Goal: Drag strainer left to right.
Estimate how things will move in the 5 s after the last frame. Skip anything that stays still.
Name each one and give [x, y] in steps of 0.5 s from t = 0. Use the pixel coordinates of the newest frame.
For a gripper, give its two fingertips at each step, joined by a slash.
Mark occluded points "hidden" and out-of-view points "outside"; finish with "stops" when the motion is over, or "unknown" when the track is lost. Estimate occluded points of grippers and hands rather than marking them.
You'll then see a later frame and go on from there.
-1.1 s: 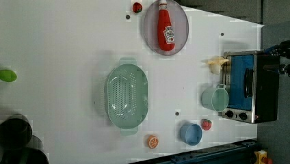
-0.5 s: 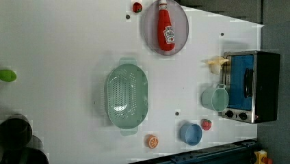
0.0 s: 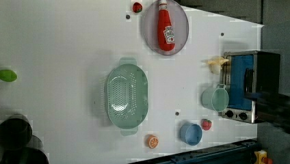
green oval strainer: [126, 96] [126, 96] [126, 96] [126, 96] [126, 96] [128, 95] [135, 93] [147, 91] [164, 86] [177, 86] [184, 87]
black robot gripper: [245, 95]/[258, 114] [151, 101]/[169, 118] [139, 96]/[151, 116] [126, 92]/[133, 113] [124, 88]/[129, 109] [130, 83]/[134, 104] [142, 81]/[145, 102] [153, 80]/[155, 100] [170, 75]/[171, 94] [183, 75]/[183, 93] [189, 76]/[191, 94]

